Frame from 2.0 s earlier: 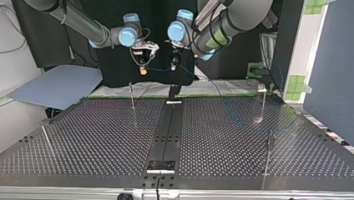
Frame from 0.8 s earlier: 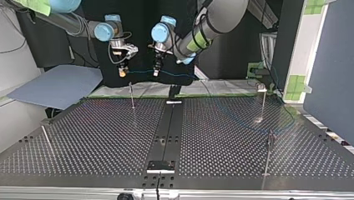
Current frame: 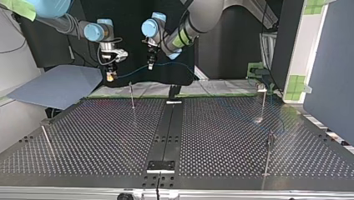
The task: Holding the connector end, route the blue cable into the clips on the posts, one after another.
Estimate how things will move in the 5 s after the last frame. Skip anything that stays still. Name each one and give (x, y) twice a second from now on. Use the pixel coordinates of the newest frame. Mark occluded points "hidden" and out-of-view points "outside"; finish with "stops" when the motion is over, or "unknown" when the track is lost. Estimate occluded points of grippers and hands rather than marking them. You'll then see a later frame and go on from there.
blue cable: (209, 96) (205, 99) (202, 101) (203, 100) (202, 101) (200, 102) (199, 102) (199, 102) (199, 103) (199, 103) (202, 103)
robot's left gripper: (149, 67) (150, 70) (145, 80) (143, 78) (141, 81) (145, 82) (139, 80) (138, 81) (138, 84) stops
robot's right gripper: (112, 77) (111, 70) (110, 75) (105, 77) (106, 77) (108, 74) (106, 73) (106, 75) (106, 79) (110, 79) (106, 83)

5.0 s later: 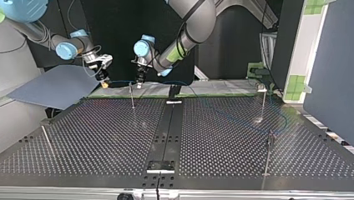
blue cable: (202, 103) (202, 104) (202, 104) (201, 104) (200, 105) (200, 107) (200, 108) (200, 109) (202, 112) stops
robot's left gripper: (138, 86) (138, 87) (139, 88) (137, 91) (140, 91) (139, 94) (141, 97) (139, 100) (144, 102) stops
robot's right gripper: (106, 83) (109, 84) (110, 86) (108, 86) (108, 84) (107, 87) (105, 91) (104, 92) (105, 92) (105, 94) (105, 95)

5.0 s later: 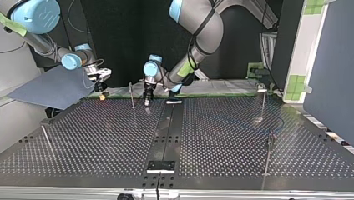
blue cable: (202, 112) (200, 109) (199, 106) (199, 105) stops
robot's left gripper: (146, 103) (143, 97) (140, 92) (140, 90) (139, 85) (135, 83) (133, 81) (132, 81) (132, 81) (125, 79) (119, 79)

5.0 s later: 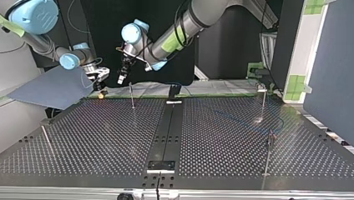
robot's left gripper: (119, 79) (122, 81) (126, 80) (132, 77) (140, 79) (155, 84) (162, 77) (169, 64) (183, 53) (188, 45) (189, 43)
robot's right gripper: (103, 94) (104, 93) (104, 93) (104, 93) (105, 93) (105, 93) (105, 93) (105, 92) (98, 96) (90, 104) (92, 108)

